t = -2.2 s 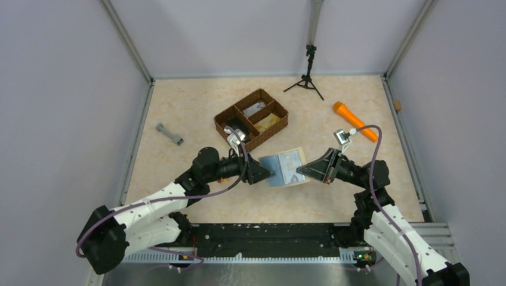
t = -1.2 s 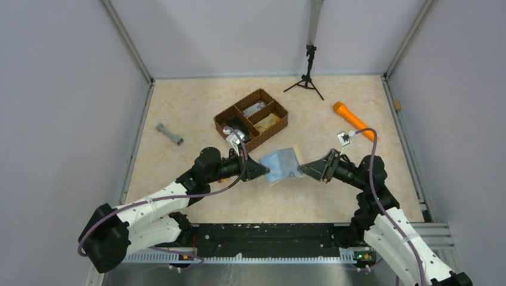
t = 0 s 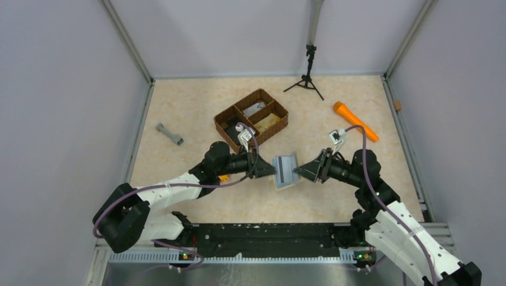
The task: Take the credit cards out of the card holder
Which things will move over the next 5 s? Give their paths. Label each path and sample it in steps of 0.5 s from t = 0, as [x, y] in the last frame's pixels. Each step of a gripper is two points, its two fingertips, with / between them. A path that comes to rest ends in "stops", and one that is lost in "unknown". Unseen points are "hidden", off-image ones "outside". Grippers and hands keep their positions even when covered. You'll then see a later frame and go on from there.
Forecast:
silver credit card with black stripe: [285, 170] [283, 170] [281, 170] [279, 170] [278, 171] [277, 170] [275, 169] [273, 168] [273, 169] [276, 169] [277, 168]
robot's left gripper: [278, 170]/[278, 170] [278, 171]/[278, 171] [275, 169]/[276, 170] [273, 167]/[277, 170] [272, 167]/[273, 168] [268, 166]/[268, 166] [269, 167]/[270, 169] [267, 166]/[267, 166] [267, 167]/[267, 167] [271, 166]/[271, 166] [272, 165]/[272, 165]
robot's right gripper: [294, 169]/[297, 168] [298, 168]/[305, 167] [303, 165]/[303, 165] [298, 165]/[298, 165] [298, 165]/[298, 165] [298, 165]/[298, 165] [296, 164]/[296, 164] [301, 159]/[311, 159] [298, 164]/[302, 161] [284, 171]/[290, 169] [284, 169]/[290, 168]

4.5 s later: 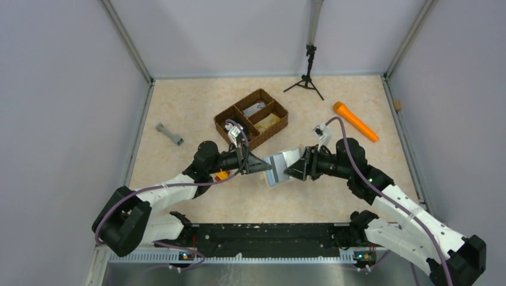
beige card holder: [282, 167] [284, 166] [285, 165] [285, 165] [283, 164] [278, 163] [271, 161] [260, 164] [251, 172] [249, 178] [250, 179]
silver credit card with black stripe: [276, 169] [277, 168] [277, 167] [277, 167] [276, 167] [279, 160] [283, 149] [280, 129] [268, 112] [258, 102] [256, 101]
robot's left gripper: [271, 166]/[271, 166] [272, 165]/[272, 165] [271, 165]/[271, 165] [270, 165]/[270, 165] [270, 165]/[270, 165] [261, 151]/[261, 151] [260, 160]/[260, 160] [248, 163]/[248, 163] [241, 172]/[241, 172] [239, 176]/[239, 176] [240, 179]/[240, 179]
robot's right gripper: [284, 171]/[291, 168] [283, 169]/[289, 168] [282, 170]/[283, 170] [287, 168]/[287, 168] [281, 168]/[281, 168] [289, 152]/[289, 152] [289, 153]/[289, 153] [285, 128]/[285, 128] [266, 118]/[266, 118] [257, 100]/[257, 100] [255, 102]/[256, 102]

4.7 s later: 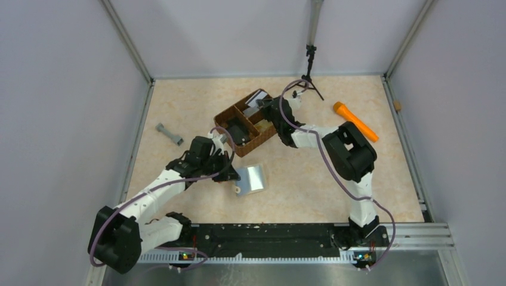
beige card holder: [249, 179] [251, 179] [252, 179] [263, 178] [272, 168] [275, 161] [267, 160] [273, 159] [276, 159] [275, 162] [274, 164]
silver credit card with black stripe: [257, 99] [255, 103] [253, 108] stops
robot's left gripper: [239, 178]/[239, 178] [240, 178]/[240, 178] [243, 178]/[243, 178] [252, 176]/[252, 176] [258, 167]/[258, 167] [261, 161]/[261, 161] [265, 155]/[265, 155] [268, 153]/[268, 153] [264, 153]/[262, 151] [268, 153]/[269, 152] [268, 154]/[268, 154]
robot's right gripper: [257, 101]/[257, 101] [253, 99]/[255, 104] [255, 98]/[260, 104] [279, 123]/[286, 126] [302, 150]/[311, 152] [286, 158]/[290, 157] [282, 159]/[284, 157] [279, 162]/[279, 161] [281, 162]/[281, 162] [277, 167]/[278, 167] [276, 160]/[278, 159]

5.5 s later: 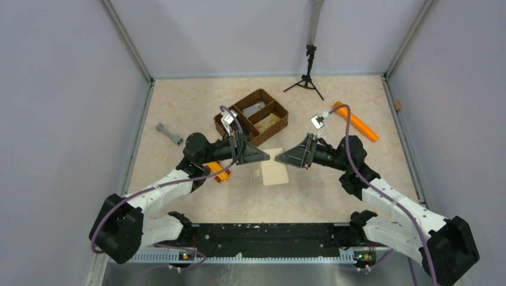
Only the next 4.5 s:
beige card holder: [274, 166] [272, 159] [272, 157] [275, 167] [283, 171] stops
robot's left gripper: [269, 156]/[269, 156] [266, 150]/[266, 150] [267, 147]/[267, 147] [273, 158]/[273, 158] [275, 161]/[283, 159] [248, 152]/[266, 152] [192, 137]/[215, 134] [166, 149]/[187, 142] [172, 141]/[192, 137] [169, 140]/[190, 135]
robot's right gripper: [276, 157]/[277, 157] [277, 164]/[278, 163] [277, 172]/[280, 171] [292, 164]/[308, 164] [300, 164]/[319, 165] [310, 156]/[331, 156] [328, 139]/[352, 140] [336, 147]/[359, 148] [343, 142]/[364, 145] [342, 136]/[365, 140]

